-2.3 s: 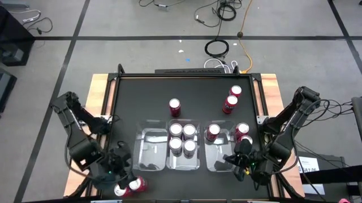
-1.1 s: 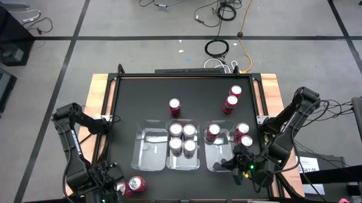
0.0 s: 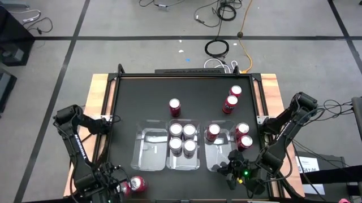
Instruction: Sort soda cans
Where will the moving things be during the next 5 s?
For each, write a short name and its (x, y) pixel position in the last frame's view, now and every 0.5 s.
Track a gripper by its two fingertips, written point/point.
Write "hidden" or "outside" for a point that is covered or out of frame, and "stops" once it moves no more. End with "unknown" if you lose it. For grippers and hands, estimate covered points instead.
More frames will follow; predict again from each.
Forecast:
red soda can: (123, 188) (122, 188) (123, 187) (124, 187) (121, 182) (125, 160) (141, 135) (157, 127) (160, 131) (162, 133) (162, 134)
robot's left gripper: (117, 177)/(123, 193) (116, 178)/(122, 193) (118, 178)/(123, 194) (120, 178)/(125, 193) (118, 179)/(122, 191) (106, 160)/(114, 170) (132, 128)/(141, 136) (150, 122)/(156, 133) (156, 125)/(161, 136) (158, 126)/(163, 137) (159, 126)/(164, 139)

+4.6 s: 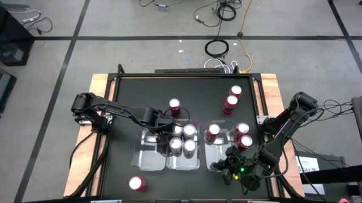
robot's left gripper: (159, 126)/(163, 137) (158, 126)/(163, 138) (150, 122)/(157, 134) (133, 140)/(143, 150) (127, 168)/(138, 174) (127, 181)/(140, 187) (129, 179)/(143, 184) (129, 180)/(143, 184) (131, 183)/(144, 188) (131, 185)/(143, 189) (132, 192)/(144, 198)
robot's right gripper: (213, 166)/(213, 166) (214, 166)/(214, 166) (214, 168)/(214, 168) (214, 169)/(214, 169) (215, 172)/(215, 172) (217, 174)/(217, 174) (220, 178)/(220, 178) stops

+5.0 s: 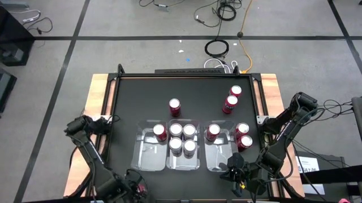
red soda can: (139, 191) (143, 153) (147, 147) (147, 142) (147, 137) (147, 134) (147, 133) stops
robot's left gripper: (132, 192)/(144, 198) (132, 154)/(143, 162) (135, 141)/(140, 153) (141, 134)/(144, 146) (141, 128)/(144, 139) (142, 127)/(146, 137) (142, 127)/(147, 138) (142, 125)/(147, 138) (140, 113)/(145, 127) (126, 104)/(133, 116) (133, 116)/(135, 128)
robot's right gripper: (220, 178)/(220, 178) (220, 177)/(220, 177) (217, 173)/(217, 173) (213, 166)/(213, 166) (209, 162)/(209, 162) (209, 161)/(209, 161) (209, 161)/(209, 161) (209, 161)/(209, 161) (208, 161)/(208, 161) (198, 141)/(198, 141) (185, 109)/(185, 109)

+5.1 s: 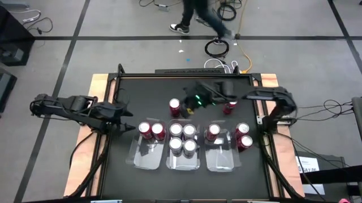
red soda can: (175, 108) (175, 108) (175, 108) (175, 108) (176, 107) (180, 104) (189, 108) (203, 125) (218, 141) (229, 145) (227, 140)
robot's right gripper: (181, 103)/(181, 103) (171, 100)/(172, 98) (170, 104)/(178, 96) (169, 106)/(179, 97) (171, 106)/(180, 98) (174, 105)/(181, 99) (184, 98)/(193, 91) (204, 115)/(214, 107) (214, 143)/(224, 135) (229, 143)/(238, 137) (226, 134)/(234, 128)

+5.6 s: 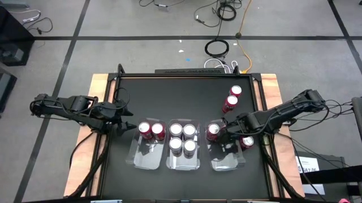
red soda can: hidden hidden (242, 131) (242, 131) (242, 131) (242, 131) (242, 131) (242, 130) (242, 124) (232, 130) (222, 139)
robot's right gripper: (220, 132)/(230, 125) (222, 130)/(232, 122) (238, 125)/(249, 119) (241, 129)/(252, 124) (239, 131)/(249, 125) (239, 131)/(250, 125) (239, 131)/(250, 125) (240, 129)/(249, 124) (244, 121)/(253, 117) (233, 132)/(240, 125) (218, 145)/(225, 136)

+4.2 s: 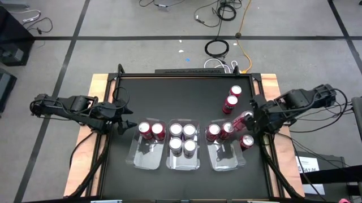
red soda can: (242, 121) (225, 136) (220, 140) (215, 144) (212, 147) stops
robot's right gripper: (242, 121)/(251, 116) (226, 139)/(232, 130) (216, 147)/(222, 137) (209, 148)/(217, 139) (207, 150)/(216, 140) (208, 151)/(218, 142) (214, 145)/(225, 137) (237, 144)/(249, 138) (247, 143)/(258, 136) (247, 145)/(254, 134) (248, 147)/(253, 135)

